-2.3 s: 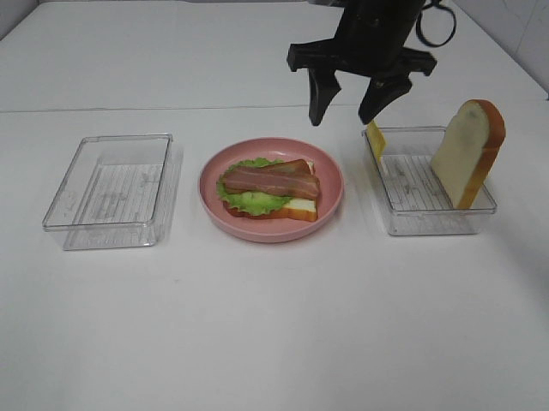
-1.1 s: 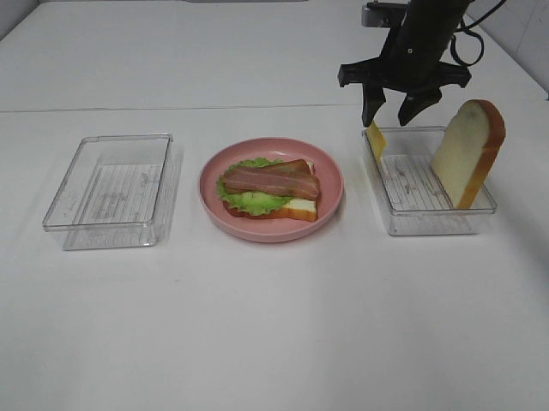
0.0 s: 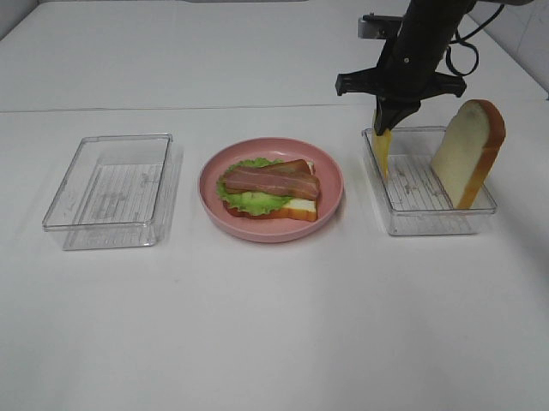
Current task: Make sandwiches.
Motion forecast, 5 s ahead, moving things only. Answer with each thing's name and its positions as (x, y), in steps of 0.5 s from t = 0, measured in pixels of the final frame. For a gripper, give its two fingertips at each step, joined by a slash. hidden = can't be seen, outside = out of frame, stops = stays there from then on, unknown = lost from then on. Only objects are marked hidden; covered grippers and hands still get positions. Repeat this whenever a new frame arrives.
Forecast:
yellow cheese slice: (381, 146) (350, 99) (274, 116) (248, 159) (270, 175) (277, 181) stops
white bread slice: (468, 154) (468, 154) (468, 154) (468, 154) (468, 154) (468, 154) (468, 154) (468, 154) (468, 154) (468, 152) (436, 123)
black robot gripper: (378, 135)/(384, 132) (347, 89)/(354, 85) (273, 104)/(280, 101) (253, 147)/(260, 143) (267, 158)/(297, 160) (288, 127)/(339, 131) (356, 96)/(411, 98) (445, 87)/(505, 87) (458, 116)/(511, 115) (467, 124)/(495, 117) (443, 95)/(470, 91)

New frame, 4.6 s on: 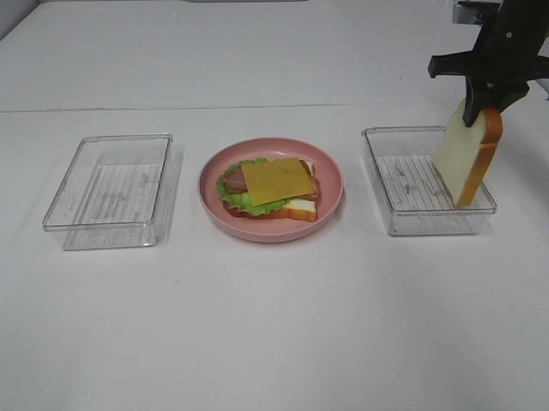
white bread slice: (468, 152) (428, 116) (365, 121) (312, 117) (287, 128) (271, 151) (261, 169) (263, 175) stops
black robot gripper: (468, 126)/(492, 117) (437, 87)/(464, 84) (381, 93)/(409, 99) (335, 96)/(361, 110) (310, 109)/(336, 127) (292, 134)/(318, 153) (282, 150)/(312, 171) (295, 146)/(338, 169) (385, 152)/(443, 154) outside outside

